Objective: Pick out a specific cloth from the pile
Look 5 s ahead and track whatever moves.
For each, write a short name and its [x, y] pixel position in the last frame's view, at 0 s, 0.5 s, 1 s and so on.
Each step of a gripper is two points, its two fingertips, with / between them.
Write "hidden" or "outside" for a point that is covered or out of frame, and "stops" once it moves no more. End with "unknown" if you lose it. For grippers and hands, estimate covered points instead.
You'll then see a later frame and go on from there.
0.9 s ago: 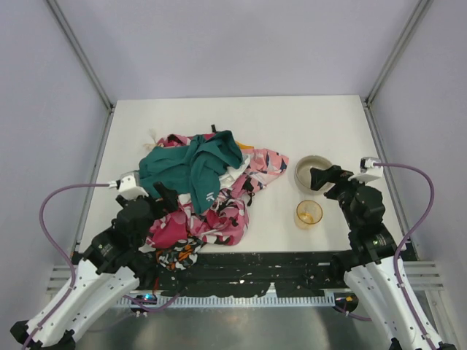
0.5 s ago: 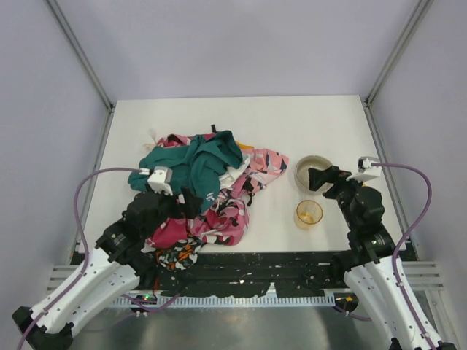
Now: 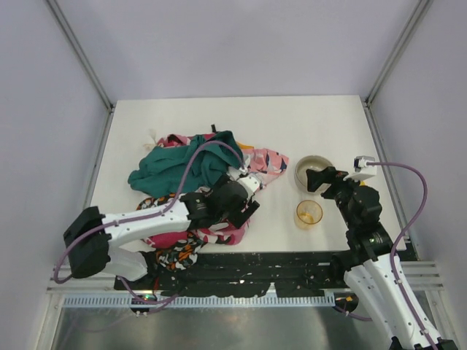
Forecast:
orange cloth: [223, 164] [225, 164] [217, 166] [209, 168] [199, 176] [198, 179] [196, 182] [199, 182] [212, 179] [251, 131] [367, 55]
teal cloth: [188, 166] [189, 163] [174, 157] [160, 151] [145, 150] [136, 151] [128, 153] [127, 153] [131, 152] [134, 150] [134, 149]
magenta camouflage cloth: [201, 208] [199, 208] [185, 203] [171, 199] [165, 197] [163, 197] [161, 198] [161, 198] [162, 198] [169, 195] [169, 195]
light pink patterned cloth: [263, 166] [263, 165] [253, 160] [243, 155] [233, 154] [227, 155] [221, 156] [217, 156] [220, 162] [221, 154] [226, 157]
white cloth: [232, 174] [235, 172] [220, 157] [205, 141] [191, 134] [184, 135] [178, 137] [176, 135] [180, 140] [185, 138] [186, 140]
left gripper: [247, 194]/[258, 206] [254, 193]/[257, 203] [243, 176]/[246, 184] [231, 160]/[236, 166] [213, 153]/[218, 159] [201, 151]/[206, 157] [189, 150]/[194, 155] [183, 148]/[188, 154] [187, 147]/[192, 152] [190, 147]/[195, 153] [188, 149]/[195, 155]
right gripper: [307, 170]/[309, 191] [306, 171]/[309, 192] [301, 173]/[306, 194] [296, 176]/[303, 197] [267, 179]/[273, 198] [235, 181]/[238, 198] [203, 182]/[202, 198] [203, 181]/[205, 189] [232, 145]/[235, 149] [286, 59]/[289, 65] [357, 8]/[360, 15]

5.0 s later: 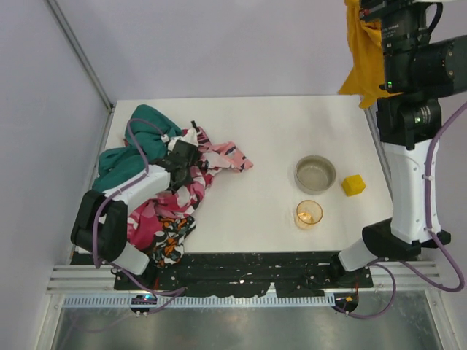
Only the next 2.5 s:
orange cloth: [371, 52] [303, 102] [290, 89] [288, 103] [286, 117] [285, 127]
black and orange camouflage cloth: [163, 235] [158, 233] [155, 230] stops
left gripper: [188, 149]/[195, 155] [185, 154]/[192, 180] [175, 164]/[185, 190] [169, 169]/[182, 194] [163, 173]/[178, 197] [155, 176]/[174, 201]
right gripper: [359, 6]/[362, 13] [320, 4]/[323, 11] [315, 11]/[317, 19] [318, 41]/[319, 55] [322, 71]/[322, 91] [317, 99]/[318, 122]

